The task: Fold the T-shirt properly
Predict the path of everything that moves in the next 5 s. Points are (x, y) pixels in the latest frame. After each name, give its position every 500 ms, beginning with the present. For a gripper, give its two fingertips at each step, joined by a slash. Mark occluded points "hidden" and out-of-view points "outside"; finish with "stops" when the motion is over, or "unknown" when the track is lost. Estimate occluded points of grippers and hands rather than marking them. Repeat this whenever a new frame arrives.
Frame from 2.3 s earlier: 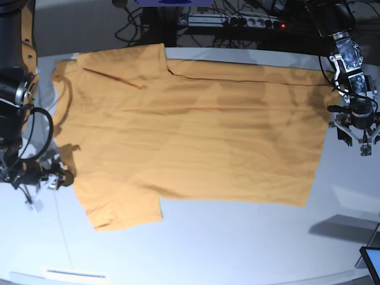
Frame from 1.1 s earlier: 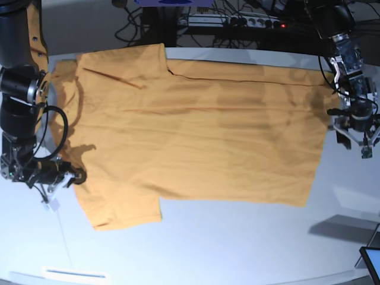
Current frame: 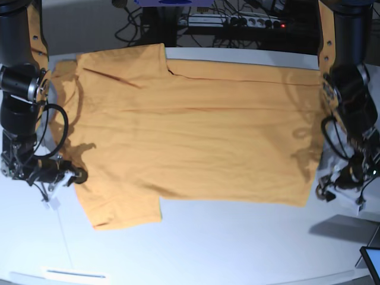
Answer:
robot's left gripper: (335, 187)/(317, 194) (322, 180)/(306, 190) (316, 179)/(300, 189) (303, 184)/(286, 193) (300, 184)/(284, 194) (312, 178)/(296, 187) (316, 176)/(300, 185) (316, 176)/(300, 185) (316, 176)/(300, 185) (317, 178)/(300, 186) (322, 175)/(303, 180)

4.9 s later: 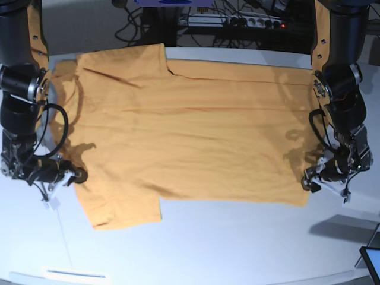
robot's left gripper: (319, 178)/(302, 185) (319, 176)/(299, 179) (309, 180)/(292, 189) (302, 178)/(286, 186) (295, 179)/(279, 186) (299, 177)/(284, 184) (311, 173)/(296, 180) (314, 173)/(296, 178) (303, 181)/(284, 185) (296, 184)/(279, 190) (288, 185)/(270, 189)

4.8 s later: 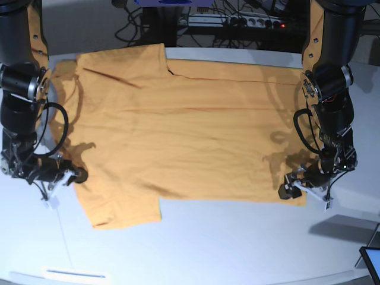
orange T-shirt: (186, 133) (186, 133) (186, 132) (186, 132) (186, 128) (186, 129) (187, 124) (188, 120) (189, 115) (191, 107) (193, 104)
robot's left gripper: (294, 185)/(277, 190) (288, 185)/(271, 190) (281, 183)/(280, 183) (288, 180)/(288, 180) (297, 172)/(296, 172) (306, 182)/(305, 182) (307, 169)/(306, 169) (315, 167)/(314, 166) (318, 156)/(317, 155) (325, 144)/(324, 143) (331, 141)/(330, 140)
robot's right gripper: (85, 175)/(84, 175) (85, 175)/(84, 175) (85, 175)/(84, 175) (84, 175)/(83, 175) (80, 172)/(79, 172) (74, 181)/(73, 181) (70, 176)/(68, 177) (69, 168)/(67, 169) (66, 154)/(65, 154) (65, 141)/(64, 142) (65, 136)/(64, 136)

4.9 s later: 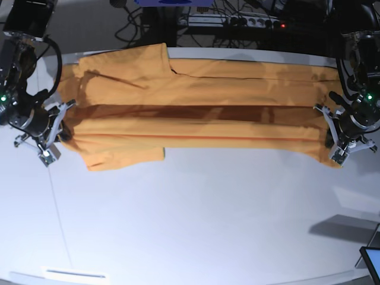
orange T-shirt: (192, 105) (194, 101) (194, 95) (193, 93) (191, 91) (191, 90) (192, 89) (194, 89) (195, 89) (202, 88) (208, 86)
robot's left gripper: (329, 141)/(328, 141) (331, 133)/(330, 133) (332, 115)/(331, 114) (331, 99)/(331, 99) (337, 88)/(336, 87) (336, 81)/(335, 80) (343, 81)/(332, 72) (354, 96)/(329, 75) (355, 98)/(328, 77) (377, 91)/(349, 73) (371, 84)/(343, 67)
robot's right gripper: (65, 138)/(64, 138) (65, 131)/(64, 132) (76, 124)/(75, 124) (81, 115)/(80, 116) (89, 114)/(88, 114) (90, 114)/(89, 114) (95, 113)/(82, 118) (90, 129)/(77, 135) (83, 132)/(70, 136) (83, 134)/(70, 137) (87, 140)/(73, 147)

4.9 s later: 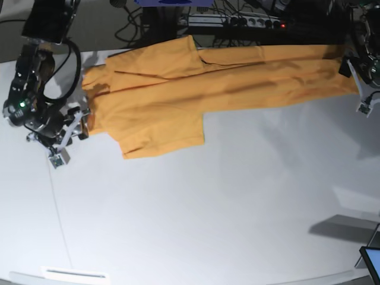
orange T-shirt: (208, 86) (209, 87) (210, 88) (210, 93) (209, 99) stops
robot's left gripper: (376, 85)/(348, 68) (365, 84)/(337, 66) (365, 87)/(337, 68) (362, 95)/(333, 78) (336, 91)/(311, 77) (308, 85)/(306, 84) (333, 65)/(333, 65) (337, 52)/(337, 52) (344, 55)/(344, 55) (345, 57)/(345, 57) (342, 53)/(342, 53)
robot's right gripper: (84, 137)/(70, 141) (122, 128)/(122, 128) (147, 99)/(146, 99) (150, 115)/(150, 115) stops

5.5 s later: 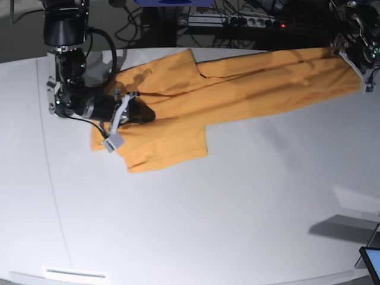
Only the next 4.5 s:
orange T-shirt: (213, 99) (214, 99) (214, 102) (201, 115) (190, 129) (186, 138) (183, 144) stops
robot's left gripper: (348, 60)/(348, 60) (347, 69)/(347, 69) (348, 78)/(348, 78) (338, 99)/(338, 99) (324, 127)/(324, 127) (323, 137)/(323, 137) (323, 138)/(323, 138) (324, 137)/(324, 137) (324, 137)/(324, 137) (344, 153)/(330, 148)
robot's right gripper: (148, 116)/(148, 116) (151, 115)/(150, 115) (149, 116)/(149, 116) (135, 125)/(135, 125) (132, 138)/(131, 138) (124, 144)/(124, 144) (108, 151)/(108, 151) (107, 150)/(107, 150) (105, 146)/(105, 146) (104, 155)/(103, 156)

